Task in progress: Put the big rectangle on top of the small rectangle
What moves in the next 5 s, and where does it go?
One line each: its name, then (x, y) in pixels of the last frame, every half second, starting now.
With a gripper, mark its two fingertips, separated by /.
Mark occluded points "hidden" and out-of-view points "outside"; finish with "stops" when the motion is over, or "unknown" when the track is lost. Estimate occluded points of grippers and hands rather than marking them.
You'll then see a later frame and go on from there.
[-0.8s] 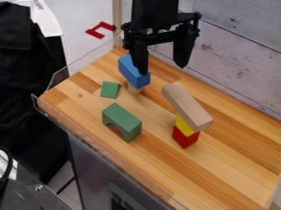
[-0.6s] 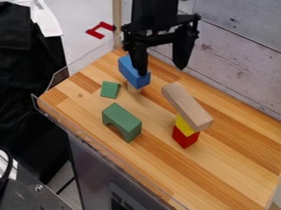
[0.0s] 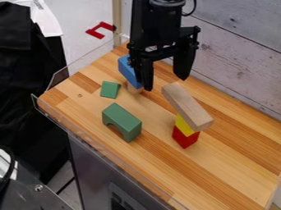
long natural wood rectangular block: (187, 107) (187, 107) (187, 107) (188, 107) (188, 108) (185, 89) (152, 70) (134, 61) (132, 57) (134, 56) (137, 61)
black robot gripper: (149, 90)/(183, 79) (160, 94)/(193, 83) (166, 106)/(198, 94) (172, 112)/(200, 101) (177, 114)/(198, 105) (174, 96)/(195, 86) (141, 80)/(160, 68) (123, 70)/(142, 60) (123, 66)/(141, 57) (126, 65)/(144, 56) (127, 67)/(148, 57)

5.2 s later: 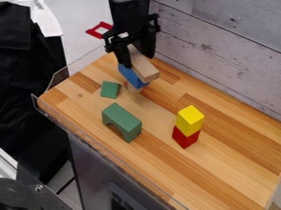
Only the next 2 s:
black robot gripper: (128, 68)/(149, 58) (126, 68)/(152, 56) (138, 72)/(169, 65) (154, 76)/(190, 77) (169, 81)/(210, 89)

